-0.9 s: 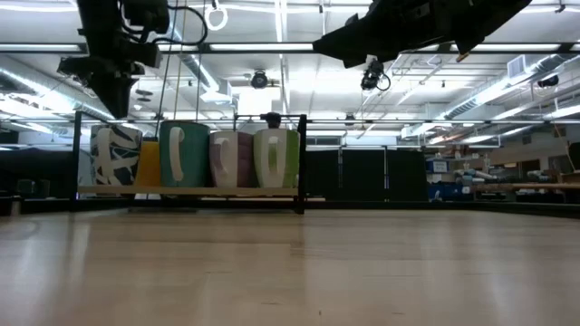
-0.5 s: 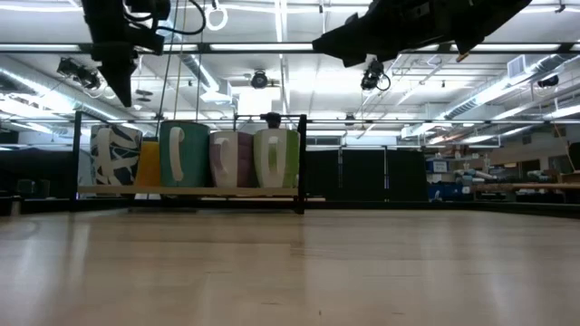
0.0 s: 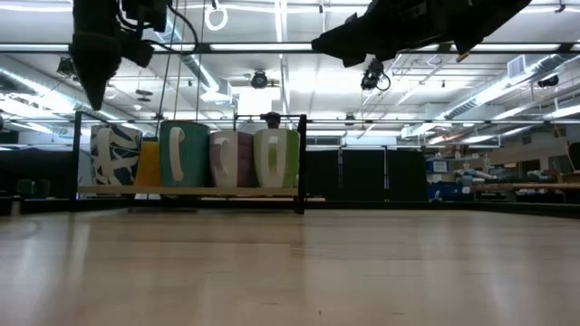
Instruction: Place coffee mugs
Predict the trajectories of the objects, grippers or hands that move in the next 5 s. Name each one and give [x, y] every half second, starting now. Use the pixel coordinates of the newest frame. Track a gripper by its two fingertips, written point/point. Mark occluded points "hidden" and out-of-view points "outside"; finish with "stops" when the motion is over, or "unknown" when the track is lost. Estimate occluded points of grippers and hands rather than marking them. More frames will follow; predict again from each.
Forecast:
robot's left gripper: [100, 112]/[101, 111] [78, 127]/[75, 129] [93, 129]/[90, 133] [98, 127]/[95, 131] [103, 121]/[101, 126] [141, 83]/[141, 82] [181, 37]/[179, 33] [181, 57]/[180, 54] [155, 40]/[153, 37] [132, 26]/[132, 25] [121, 23]/[121, 23]
robot's right gripper: [319, 41]/[312, 46] [320, 38]/[312, 43] [320, 37]/[312, 42] [320, 37]/[312, 43] [319, 39]/[312, 44] [330, 37]/[325, 42] [367, 32]/[360, 39] [387, 37]/[383, 46] [409, 58]/[406, 67] [429, 51]/[427, 61] [438, 76]/[439, 85]

